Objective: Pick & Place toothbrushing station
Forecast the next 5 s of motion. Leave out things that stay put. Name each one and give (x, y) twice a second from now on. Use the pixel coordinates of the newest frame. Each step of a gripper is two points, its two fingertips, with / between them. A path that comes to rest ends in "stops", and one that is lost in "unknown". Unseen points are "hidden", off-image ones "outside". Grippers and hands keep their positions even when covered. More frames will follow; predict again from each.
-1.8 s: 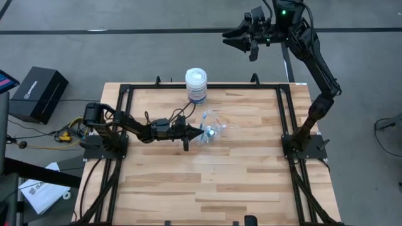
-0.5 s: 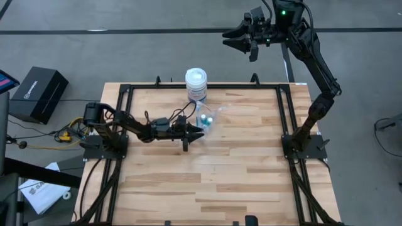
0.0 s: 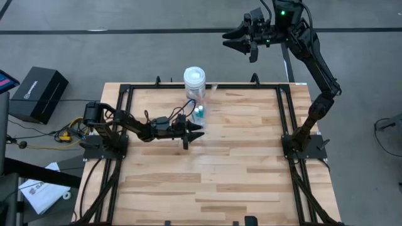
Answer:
clear plastic toiletry bag: (199, 111) (199, 110) (199, 110) (199, 109) (198, 109) (196, 109) (195, 110) (195, 109) (194, 109) (192, 108) (190, 108)
blue and white toothbrush: (192, 116) (192, 116) (192, 114) (192, 114) (191, 113) (188, 112) (187, 112) (187, 112) (185, 111) (183, 110) (181, 109)
robot's left gripper: (204, 127)/(204, 133) (203, 127)/(204, 133) (203, 125)/(204, 130) (202, 124)/(203, 129) (200, 126)/(201, 131) (195, 125)/(197, 130) (194, 125)/(196, 131) (193, 124)/(195, 129) (193, 123)/(195, 129) (188, 120)/(191, 125) (189, 122)/(191, 127)
robot's right gripper: (223, 43)/(222, 37) (223, 43)/(222, 37) (223, 44)/(222, 38) (223, 44)/(222, 38) (223, 44)/(222, 38) (223, 45)/(222, 39) (223, 45)/(222, 39) (223, 45)/(222, 39) (223, 45)/(222, 39) (223, 48)/(222, 41) (206, 82)/(206, 80)

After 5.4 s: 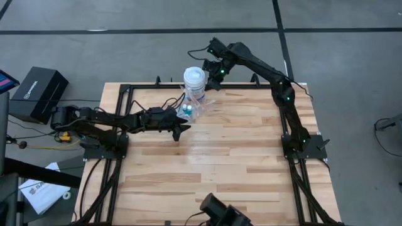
robot's left gripper: (188, 122)/(191, 127) (188, 118)/(191, 123) (185, 114)/(188, 118) (183, 119)/(186, 123) (176, 108)/(177, 112) (181, 114)/(182, 117) (184, 114)/(185, 116) (186, 116)/(187, 118) (187, 111)/(189, 113) (193, 107)/(194, 108) (194, 105)/(195, 105)
robot's right gripper: (205, 90)/(205, 89) (213, 83)/(212, 81) (232, 92)/(233, 91) (213, 100)/(214, 99) (208, 90)/(209, 88) (209, 84)/(210, 82) (209, 85)/(210, 83) (209, 83)/(210, 81) (211, 80)/(212, 78) (211, 77)/(212, 75) (210, 81)/(211, 79)

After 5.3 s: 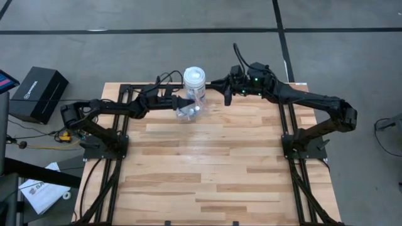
blue and white toothbrush: (185, 109) (184, 110) (182, 105) (178, 100) (177, 92) (177, 84) (177, 82) (179, 85) (182, 86) stops
robot's left gripper: (194, 103)/(194, 102) (192, 100)/(192, 99) (186, 92)/(186, 92) (179, 87)/(179, 87) (177, 88)/(177, 88) (170, 73)/(170, 73) (172, 71)/(172, 71) (172, 73)/(172, 73) (178, 75)/(178, 75) (183, 75)/(182, 75) (179, 71)/(179, 71)
robot's right gripper: (209, 86)/(210, 84) (209, 86)/(210, 83) (211, 77)/(211, 75) (212, 71)/(213, 69) (213, 69)/(214, 67) (201, 81)/(202, 79) (184, 81)/(184, 77) (178, 86)/(179, 81) (177, 88)/(178, 84) stops

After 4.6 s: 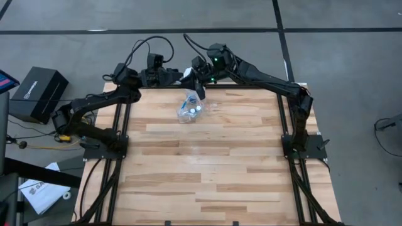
blue and white toothbrush: (184, 85) (182, 87) (181, 83) (180, 77) (178, 85) (180, 84) (181, 81) (181, 79) (180, 81) stops
robot's left gripper: (182, 75)/(182, 75) (176, 66)/(176, 67) (157, 51)/(154, 52) (156, 62)/(154, 62) (165, 58)/(161, 60) (169, 61)/(166, 64) (175, 66)/(172, 69) (177, 65)/(175, 68) (177, 63)/(175, 66) (179, 65)/(177, 68) (179, 66)/(177, 68)
robot's right gripper: (178, 87)/(178, 85) (178, 87)/(178, 86) (176, 72)/(176, 72) (178, 71)/(178, 71) (175, 79)/(175, 79) (176, 78)/(176, 78) (178, 75)/(178, 74) (176, 74)/(176, 73) stops

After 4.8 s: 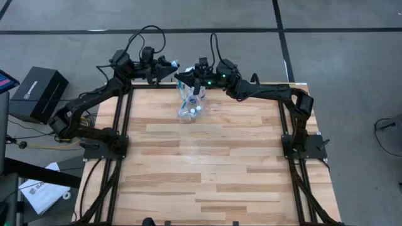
blue and white toothbrush: (180, 82) (176, 82) (174, 85) (179, 96) (180, 103) (180, 107) stops
robot's left gripper: (179, 65)/(177, 68) (178, 67)/(178, 67) (173, 68)/(172, 68) (178, 82)/(178, 82) (180, 92)/(181, 92) (182, 97)/(182, 97) (186, 101)/(186, 101) (187, 103)/(187, 104) (186, 99)/(187, 106) (178, 87)/(179, 94) (142, 71)/(141, 74)
robot's right gripper: (175, 75)/(175, 75) (174, 78)/(174, 77) (178, 79)/(178, 75) (205, 50)/(206, 46) (214, 49)/(215, 45) (212, 53)/(212, 49) (210, 57)/(210, 52) (210, 59)/(210, 54) (210, 60)/(210, 55) (213, 55)/(212, 49) (248, 46)/(249, 41)

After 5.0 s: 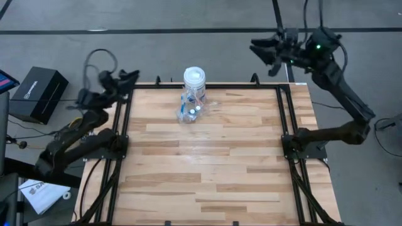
robot's left gripper: (142, 71)/(141, 74) (125, 101)/(122, 107) (127, 118)/(123, 124) (132, 128)/(128, 133) (144, 122)/(142, 127) (149, 108)/(149, 112) (153, 104)/(155, 107) (154, 113)/(154, 118) (152, 127)/(150, 132) (150, 130)/(147, 136) (149, 134)/(145, 140)
robot's right gripper: (248, 46)/(249, 41) (289, 94)/(286, 83) (292, 123)/(289, 113) (265, 121)/(264, 114) (252, 125)/(252, 118) (252, 125)/(252, 118) (253, 119)/(254, 112) (252, 121)/(253, 113) stops

